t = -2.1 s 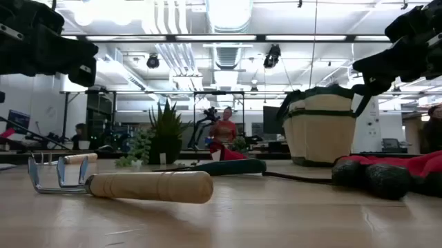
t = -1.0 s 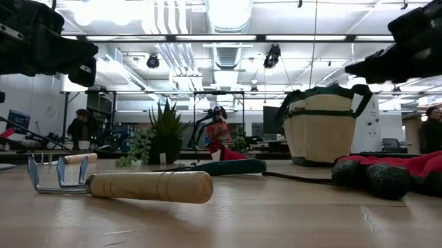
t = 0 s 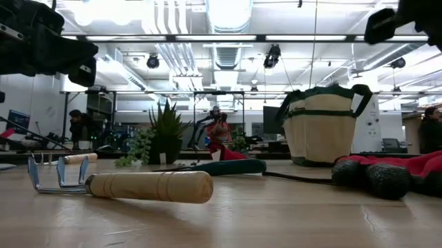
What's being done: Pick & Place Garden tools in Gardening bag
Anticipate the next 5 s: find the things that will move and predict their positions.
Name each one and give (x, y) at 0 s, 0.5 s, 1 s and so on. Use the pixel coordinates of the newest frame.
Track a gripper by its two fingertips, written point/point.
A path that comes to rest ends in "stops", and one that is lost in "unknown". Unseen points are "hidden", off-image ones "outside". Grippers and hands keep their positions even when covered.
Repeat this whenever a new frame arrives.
green-handled pruning shears: (215, 167) (215, 167) (215, 167) (215, 167) (215, 167) (215, 167) (208, 166) (233, 148) (262, 100) (278, 69) (278, 75)
red and black gardening glove: (402, 175) (402, 175) (402, 175) (402, 175) (402, 175) (402, 175) (400, 174) (394, 173) stops
robot's right gripper: outside outside (286, 32)/(286, 32) (274, 95)/(273, 96) (246, 134)/(244, 134) (249, 168)/(247, 163) (248, 175)/(247, 173) (274, 150)/(273, 149) (299, 88)/(298, 87) (331, 58)/(329, 57) (328, 66)/(326, 65)

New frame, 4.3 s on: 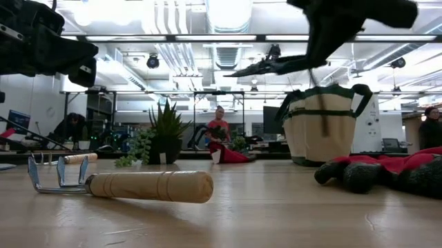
green-handled pruning shears: (278, 67) (278, 73) (278, 79) (278, 85) (273, 40) (327, 43) (329, 69) (330, 70) (339, 77) (336, 71) (340, 76)
robot's right gripper: (312, 65)/(310, 64) (327, 58)/(325, 57) (322, 75)/(320, 74) (301, 78)/(300, 77) (299, 36)/(299, 37) (355, 38)/(354, 38) (371, 69)/(369, 69) (359, 63)/(358, 62) (367, 66)/(365, 65) (367, 74)/(366, 73) (372, 58)/(370, 58)

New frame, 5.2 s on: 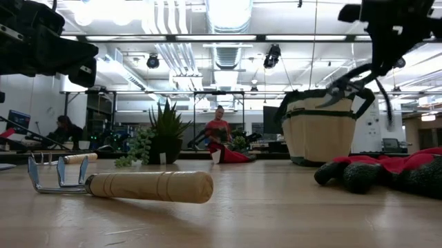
green-handled pruning shears: (347, 85) (345, 86) (340, 85) (333, 83) (337, 82) (343, 90) (345, 95) (343, 100) (341, 105) (339, 108) (337, 108)
beige and green gardening bag: (321, 127) (320, 127) (317, 128) (311, 128) stops
robot's right gripper: (379, 73)/(376, 73) (383, 81)/(381, 80) (371, 80)/(369, 79) (355, 73)/(353, 72) (362, 73)/(360, 72) (362, 74)/(361, 73) (361, 79)/(359, 78) (354, 82)/(352, 81) (351, 94)/(346, 93) (350, 97)/(345, 96) (348, 94)/(337, 90)

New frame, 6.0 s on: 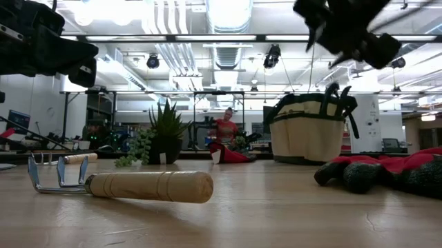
robot's right gripper: (328, 66)/(307, 51) (302, 23)/(294, 7) outside/(260, 2) outside outside (130, 60)/(124, 62) (77, 102)/(75, 99) (101, 152)/(97, 146) (281, 144)/(261, 144) (368, 135)/(347, 135) (372, 174)/(356, 170)

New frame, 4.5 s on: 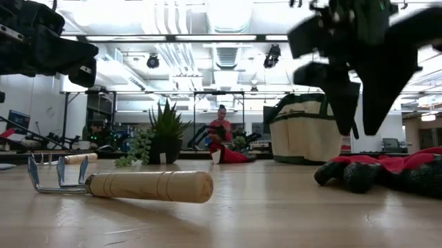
red and black gardening glove: (392, 172) (392, 172) (366, 166) (335, 141) (297, 87) (290, 41) (307, 51) (311, 58) (314, 73) (316, 80) (300, 88)
robot's right gripper: (368, 135)/(347, 135) (372, 174)/(356, 170) (340, 153)/(340, 153) (317, 110)/(317, 110) (294, 54)/(294, 54) (289, 19)/(289, 19) (296, 36)/(296, 36) (301, 48)/(301, 48) (301, 65)/(301, 65) (306, 72)/(306, 72) (290, 88)/(290, 88)

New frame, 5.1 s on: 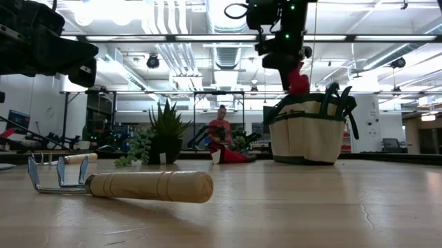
red and black gardening glove: (296, 90) (305, 94) (308, 94) (308, 94) (308, 95) (309, 101) hidden hidden hidden hidden hidden
robot's right gripper: (286, 89)/(286, 89) (288, 90)/(288, 90) (293, 76)/(293, 76) (315, 57)/(315, 57) (325, 59)/(323, 60) (320, 79)/(318, 79) (315, 99)/(315, 99) (304, 113)/(304, 113) (281, 83)/(281, 83) (296, 107)/(296, 107) (304, 129)/(304, 129)

